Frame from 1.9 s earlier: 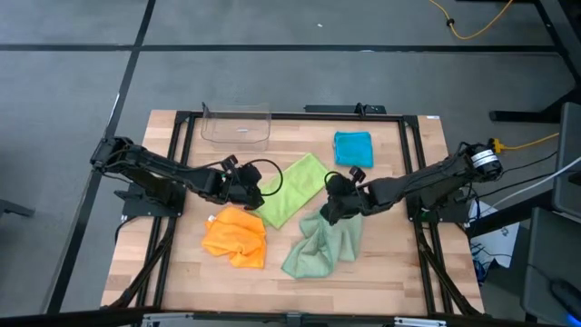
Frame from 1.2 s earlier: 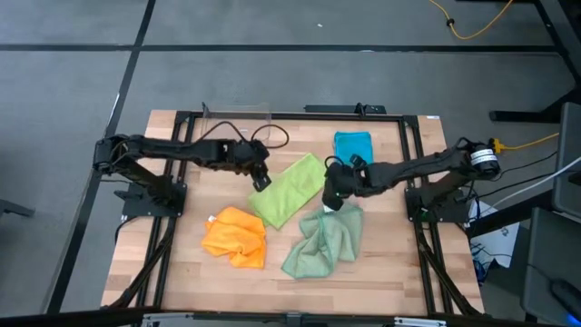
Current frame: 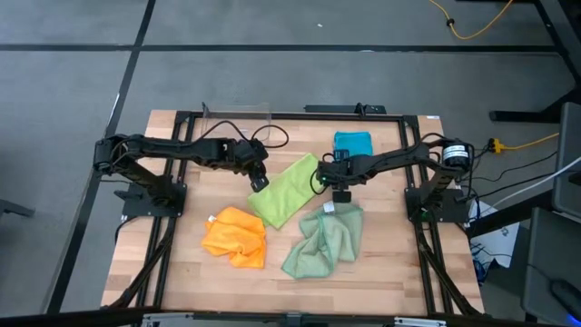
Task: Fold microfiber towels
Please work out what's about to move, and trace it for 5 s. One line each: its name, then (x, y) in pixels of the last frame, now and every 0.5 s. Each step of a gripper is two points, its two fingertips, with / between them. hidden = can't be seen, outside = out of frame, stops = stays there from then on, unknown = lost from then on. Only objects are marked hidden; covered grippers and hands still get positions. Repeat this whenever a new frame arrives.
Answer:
robot's left gripper: (262, 166)/(265, 172) (261, 165)/(264, 171) (261, 165)/(264, 171) (262, 164)/(265, 169) (297, 180)/(298, 187) (296, 181)/(299, 192) (283, 216)/(285, 228) (294, 193)/(299, 204) (298, 170)/(304, 180) stops
robot's right gripper: (335, 180)/(335, 171) (332, 177)/(331, 169) (331, 174)/(331, 173) (324, 159)/(324, 159) (318, 150)/(318, 150) (320, 147)/(320, 146) (319, 148)/(320, 148) (315, 153)/(315, 153) (306, 149)/(306, 149) (307, 149)/(307, 149) (299, 142)/(299, 142)

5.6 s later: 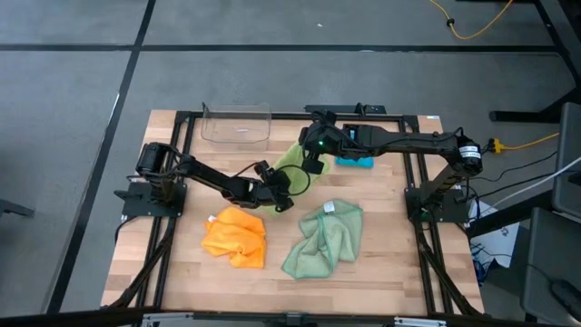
lime green microfiber towel: (290, 179) (290, 178) (290, 178) (290, 178) (290, 178) (291, 175) (287, 158) (286, 162) (287, 179) (279, 183) (296, 178)
robot's left gripper: (284, 173)/(290, 182) (285, 185)/(290, 194) (284, 190)/(288, 199) (284, 195)/(288, 201) (285, 200)/(287, 203) (274, 192)/(274, 192) (258, 154)/(258, 154) (249, 170)/(249, 170) (238, 187)/(238, 187) (235, 185)/(235, 185) (232, 183)/(232, 184)
robot's right gripper: (304, 139)/(304, 138) (307, 137)/(307, 136) (309, 138)/(309, 138) (310, 138)/(310, 138) (310, 136)/(310, 136) (315, 132)/(315, 132) (317, 116)/(317, 115) (322, 129)/(322, 129) (333, 148)/(333, 148) stops

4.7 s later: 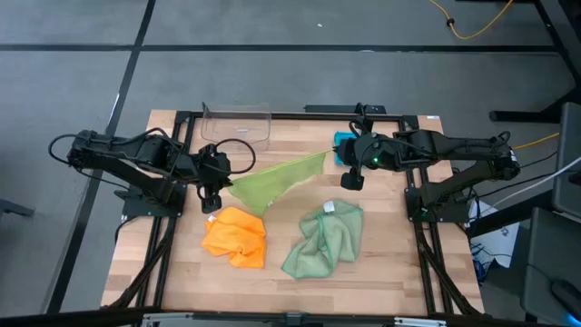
lime green microfiber towel: (274, 182) (311, 175) (326, 174) (311, 163) (306, 151) (317, 160) (310, 144) (309, 150) (318, 137) (314, 130) (310, 124)
robot's left gripper: (231, 185)/(231, 185) (232, 180)/(233, 185) (264, 188)/(264, 196) (305, 203)/(305, 210) (283, 160)/(287, 165) (298, 181)/(302, 188) (305, 175)/(308, 182) (300, 183)/(304, 190) (307, 171)/(312, 179) (299, 155)/(305, 162) (302, 155)/(307, 162)
robot's right gripper: (334, 149)/(334, 149) (335, 148)/(335, 148) (332, 148)/(332, 148) (315, 129)/(315, 129) (311, 119)/(311, 119) (316, 115)/(316, 115) (316, 115)/(316, 115) (321, 109)/(321, 109) (313, 94)/(313, 94) (324, 83)/(324, 83) (334, 77)/(334, 77)

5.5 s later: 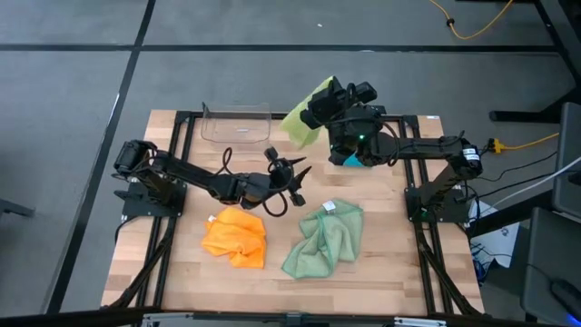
lime green microfiber towel: (307, 117) (321, 118) (310, 120) (315, 124) (309, 122) (307, 122) (308, 122) (311, 123) stops
robot's left gripper: (306, 157)/(310, 165) (307, 153)/(313, 163) (308, 151)/(314, 162) (307, 147)/(314, 157) (316, 154)/(322, 165) (312, 149)/(319, 159) (311, 146)/(318, 155) (309, 144)/(317, 153) (312, 145)/(319, 155) (310, 150)/(315, 158) (312, 152)/(315, 158)
robot's right gripper: (333, 77)/(333, 77) (332, 77)/(332, 77) (324, 80)/(324, 80) (319, 78)/(319, 78) stops

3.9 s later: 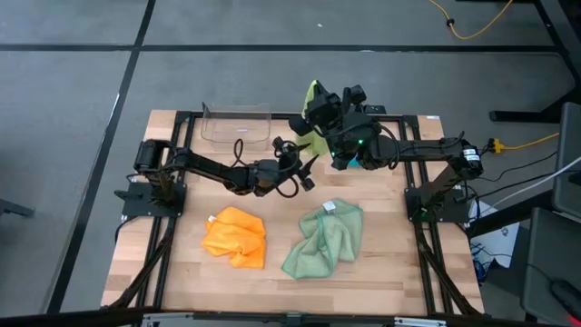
lime green microfiber towel: (315, 124) (315, 124) (315, 124) (315, 125) (314, 126) (310, 126) (309, 126) (310, 132) (303, 138) (288, 143) (276, 149)
robot's left gripper: (311, 145)/(319, 155) (310, 149)/(315, 158) (311, 151)/(314, 157) (312, 150)/(315, 155) (311, 149)/(315, 155) (313, 149)/(318, 159) (314, 151)/(317, 157) (312, 160)/(312, 160) (272, 143)/(272, 143) (240, 133)/(240, 133) (237, 121)/(237, 121)
robot's right gripper: (316, 81)/(316, 81) (314, 81)/(314, 81) (316, 81)/(317, 81) (316, 81)/(317, 81) (316, 81)/(317, 81) (316, 81)/(316, 81) (314, 84)/(315, 83) (318, 87)/(318, 87) (317, 96)/(317, 96) (309, 142)/(309, 141) (330, 112)/(330, 112)

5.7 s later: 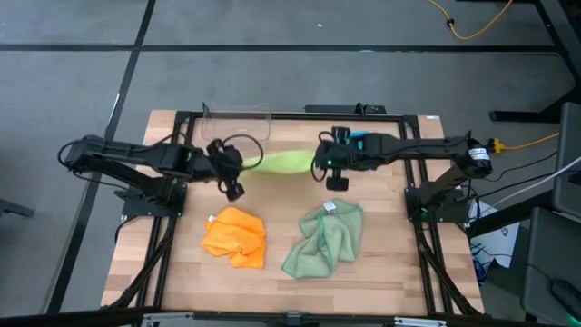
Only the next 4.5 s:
lime green microfiber towel: (279, 163) (278, 189) (277, 197) (276, 194) (276, 190) stops
robot's left gripper: (245, 169)/(245, 169) (246, 216)/(246, 216) (253, 227)/(253, 227) (247, 204)/(247, 204) (236, 192)/(236, 192) (234, 183)/(236, 186) (226, 179)/(231, 184) (236, 160)/(241, 166) (228, 151)/(234, 157) (229, 151)/(234, 156)
robot's right gripper: (326, 158)/(326, 158) (333, 199)/(333, 199) (325, 204)/(325, 204) (314, 179)/(314, 179) (307, 163)/(307, 163) (307, 161)/(308, 157) (306, 173)/(307, 165) (279, 220)/(278, 212) (250, 223)/(249, 214) (246, 220)/(245, 212)

